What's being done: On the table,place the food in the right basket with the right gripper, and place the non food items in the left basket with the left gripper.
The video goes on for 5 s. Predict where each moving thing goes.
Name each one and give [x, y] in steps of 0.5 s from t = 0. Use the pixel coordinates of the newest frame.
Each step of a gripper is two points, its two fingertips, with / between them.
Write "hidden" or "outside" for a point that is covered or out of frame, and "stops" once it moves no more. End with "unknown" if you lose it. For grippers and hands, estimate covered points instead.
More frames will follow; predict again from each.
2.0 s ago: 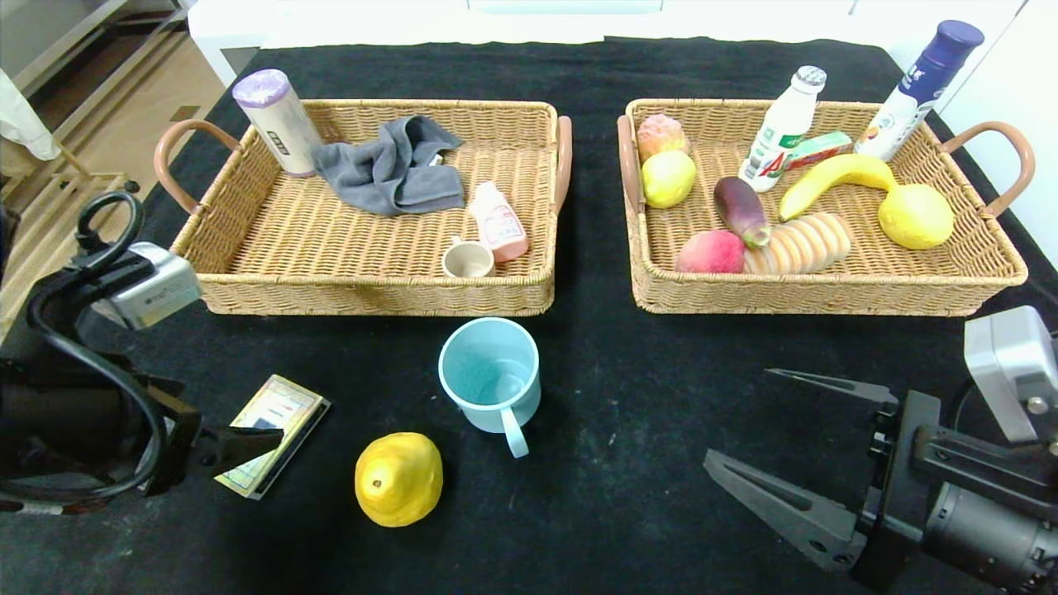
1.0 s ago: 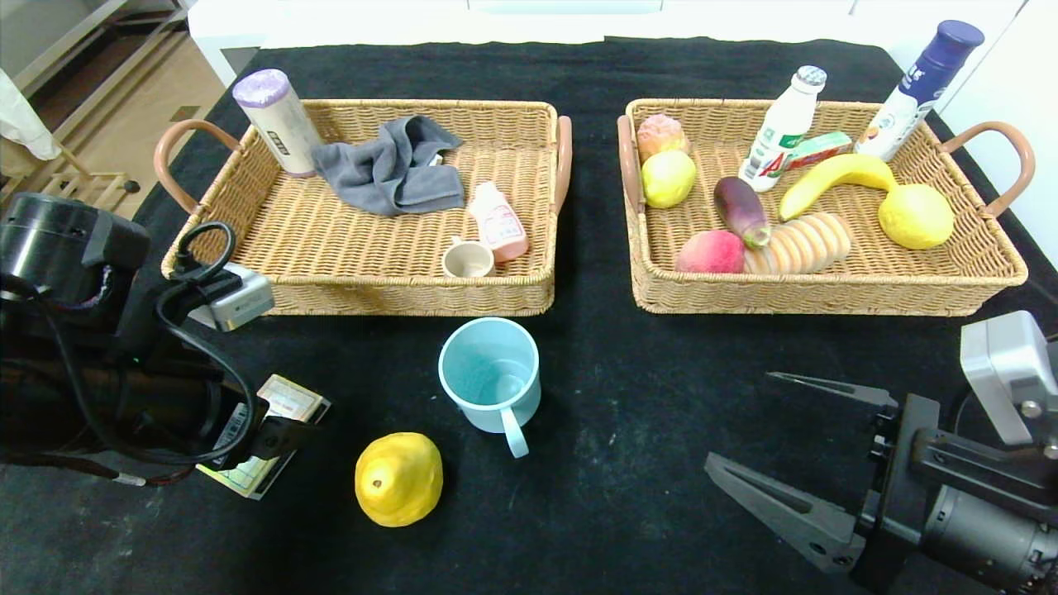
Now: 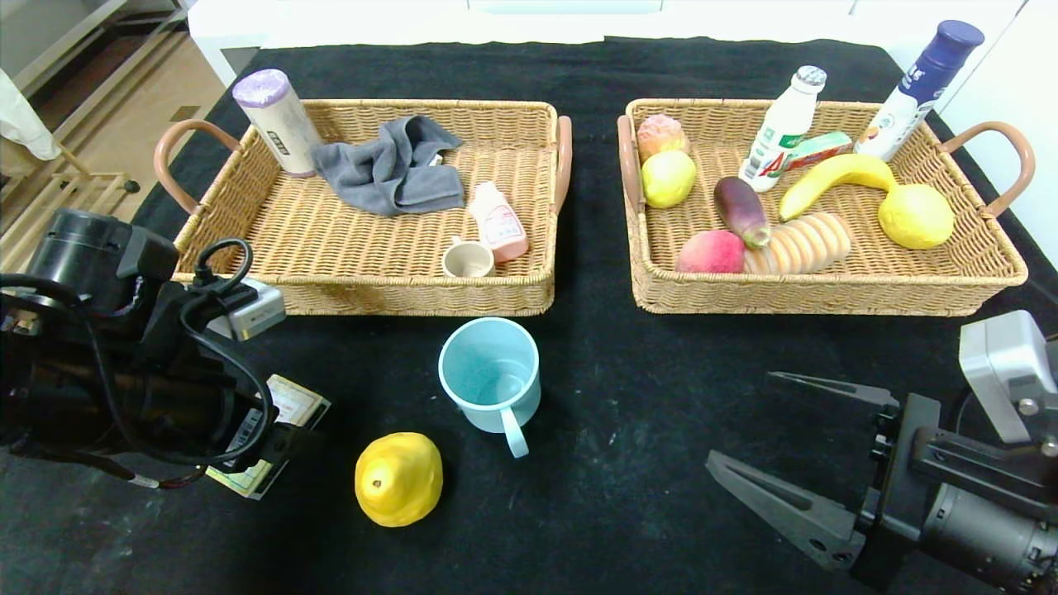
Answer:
small card box: [269, 436] [269, 436] [269, 436] [271, 436] [271, 436] [270, 434] [263, 420] [267, 374] [279, 309] [292, 244] [317, 215]
robot's left gripper: [239, 395]/[319, 432] [241, 400]/[321, 436] [249, 405]/[312, 434] [258, 411]/[305, 432] [260, 412]/[305, 433] [257, 409]/[303, 431] [250, 389]/[298, 415] [223, 347]/[277, 374] [222, 279]/[279, 303] [259, 219]/[315, 231] [305, 171]/[356, 176]

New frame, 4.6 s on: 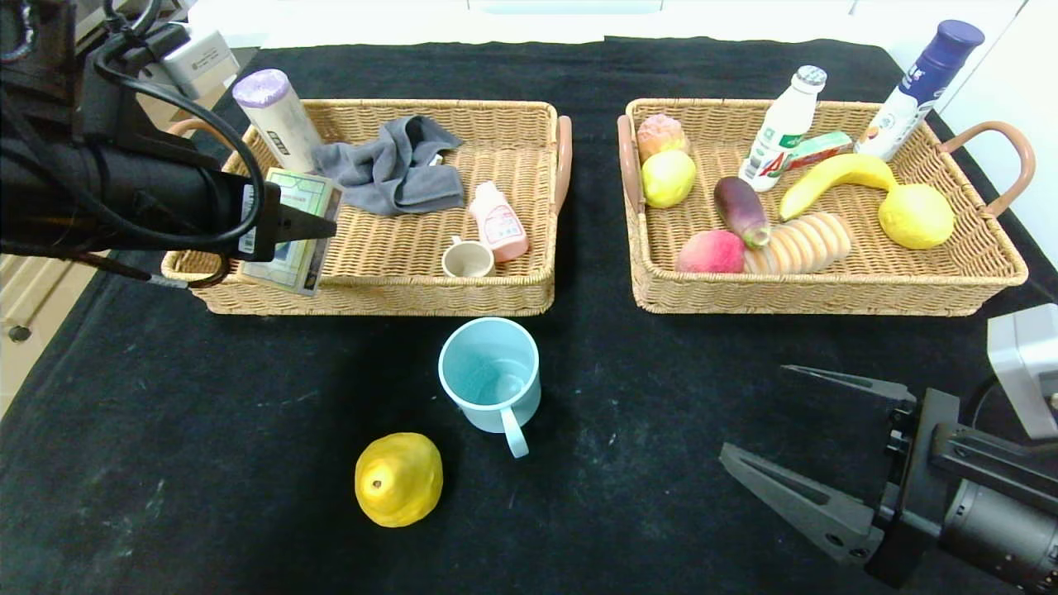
small card box: [294, 231] [323, 211] [351, 191] [377, 178] [393, 195] [394, 194] [393, 193] [393, 193] [393, 193] [393, 193] hidden
robot's left gripper: [268, 210]/[323, 221] [313, 160]/[364, 164] [343, 153]/[390, 155] [346, 162]/[401, 165] [334, 158]/[407, 161] [342, 189]/[429, 196] [363, 235]/[460, 246] [384, 290]/[482, 313] [386, 314]/[483, 343] [407, 329]/[502, 360] [416, 340]/[508, 372]
robot's right gripper: [731, 447]/[787, 372] [735, 443]/[791, 369] [741, 436]/[798, 363] [745, 434]/[801, 360] [745, 434]/[802, 360] [745, 434]/[801, 361] [747, 431]/[803, 359] [746, 432]/[802, 360] [750, 426]/[807, 356] stops

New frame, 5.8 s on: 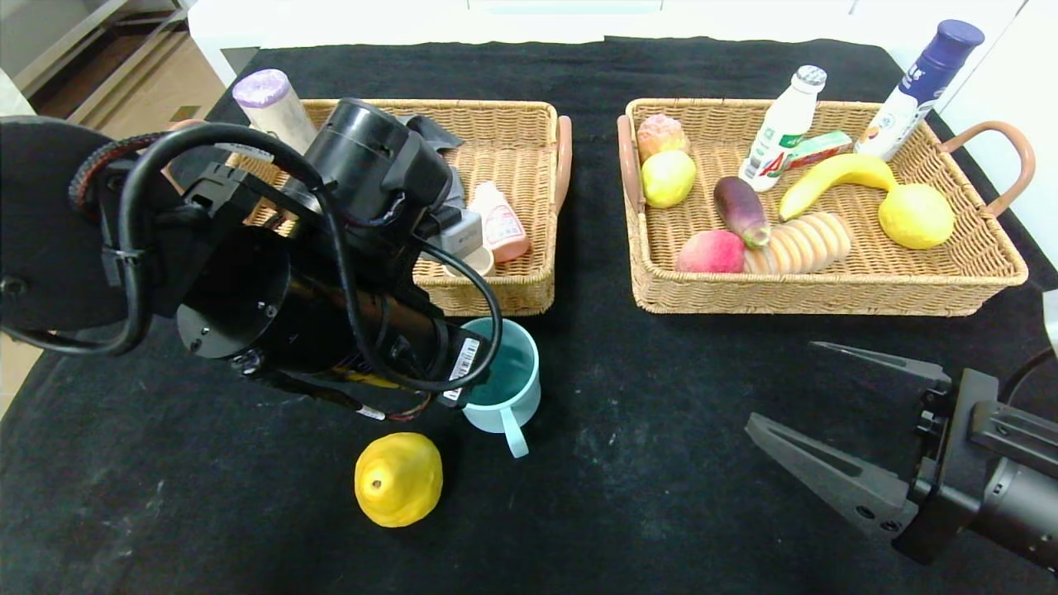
light blue mug: [491, 378] [489, 386] [489, 388] [487, 384] [474, 364] [435, 328] [414, 253] [399, 169] [414, 158] [431, 152] [431, 168]
robot's left gripper: [445, 353]/[485, 367] [462, 361]/[469, 364] [463, 361]/[471, 364] [462, 358]/[470, 361] [450, 331]/[458, 334] [407, 293]/[417, 296] [367, 257]/[377, 259] [357, 158]/[366, 157] [388, 131]/[396, 131] [401, 130]/[409, 130] [404, 135]/[415, 135]

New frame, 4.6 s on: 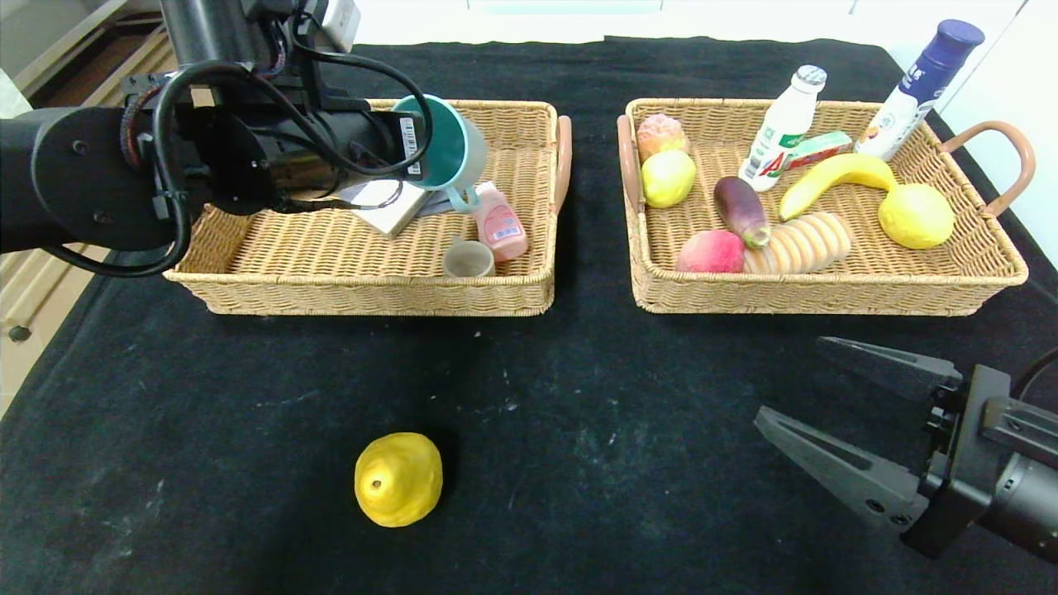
light blue mug: [435, 150] [431, 172] stops
robot's left gripper: [404, 132]/[411, 132] [397, 135]/[422, 135] [375, 142]/[439, 141] [353, 158]/[436, 160] [341, 203]/[440, 215] [325, 276]/[429, 304] [326, 345]/[427, 381] [335, 383]/[433, 426] [348, 424]/[442, 473] [360, 441]/[450, 489] [365, 445]/[454, 491]

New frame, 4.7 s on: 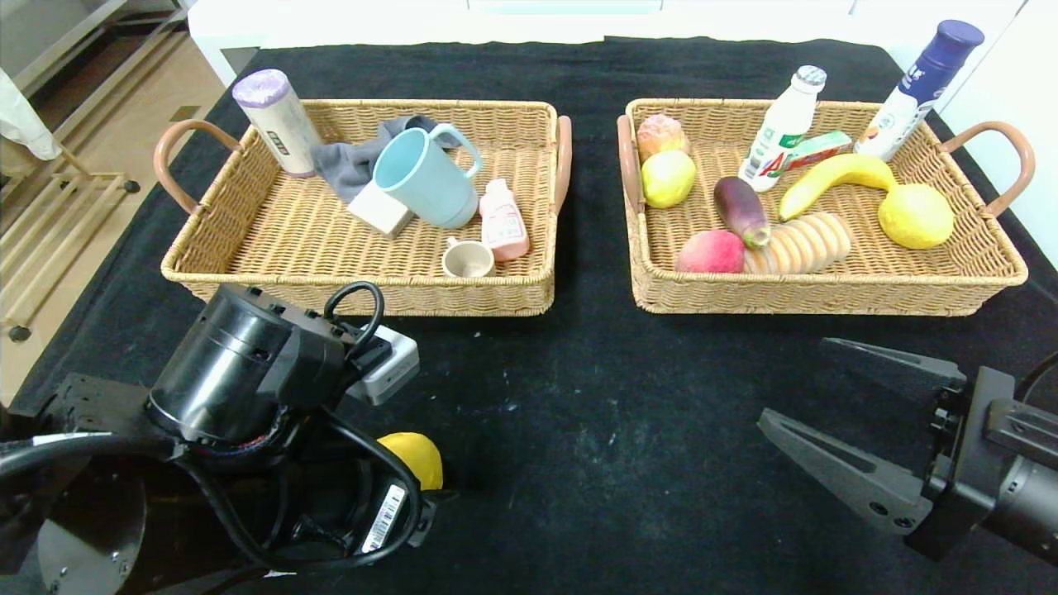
yellow pear: [398, 479] [400, 478] [401, 477] [402, 474] [419, 452] [468, 422] [579, 400] [651, 405] hidden hidden hidden
robot's left gripper: [363, 443]/[454, 490] [373, 449]/[447, 488] [381, 453]/[440, 484] [384, 451]/[441, 481] [387, 423]/[447, 454] [440, 393]/[505, 429] [555, 373]/[624, 410] [635, 382]/[706, 421] [663, 379]/[731, 416] [667, 384]/[734, 421] [663, 385]/[738, 427]
robot's right gripper: [770, 413]/[828, 345] [770, 414]/[828, 346] [770, 415]/[828, 347] [770, 417]/[829, 347] [782, 412]/[840, 340] [806, 380]/[866, 314] [880, 281]/[947, 239] [951, 255]/[1013, 215] [1001, 238]/[1055, 197] [1000, 241]/[1054, 200] [995, 244]/[1050, 203]

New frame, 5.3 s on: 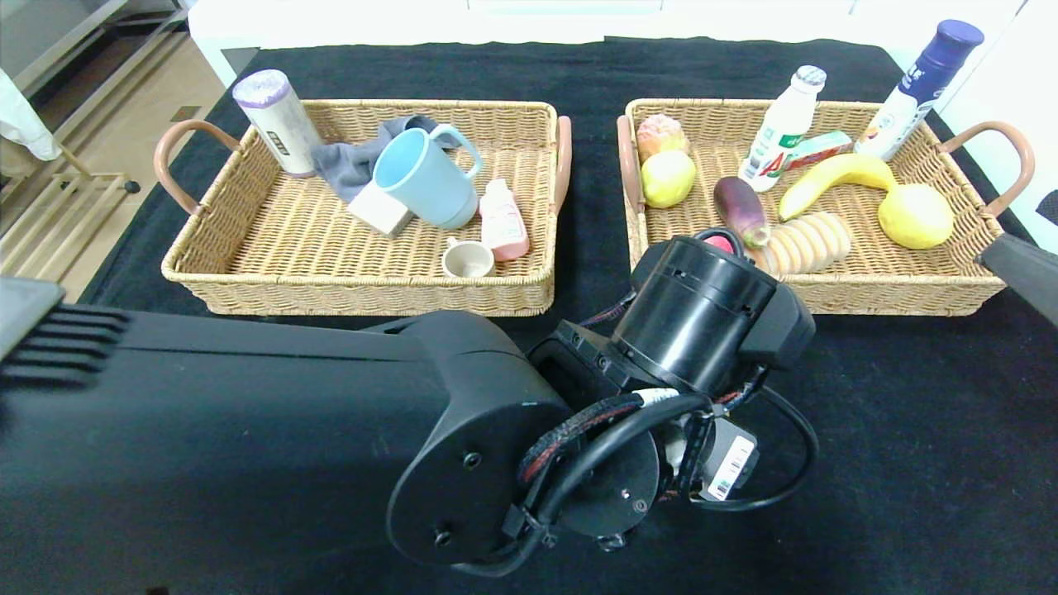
robot's left gripper: [654, 383]/[743, 433] [641, 367]/[746, 425] [562, 336]/[685, 402] [442, 407]/[536, 522] [411, 372]/[508, 486] [382, 387]/[475, 501] [368, 380]/[462, 491] [367, 380]/[461, 492] [360, 376]/[455, 488] [356, 375]/[451, 489] [351, 370]/[447, 484]
robot's right gripper: [994, 245]/[1050, 204] [1028, 254]/outside [1003, 275]/[1051, 227] [925, 326]/[981, 276] [896, 339]/[955, 290] [876, 350]/[935, 302] [825, 340]/[909, 314] [724, 351]/[829, 349] [668, 375]/[773, 377] [638, 402]/[740, 398] [628, 419]/[726, 412]

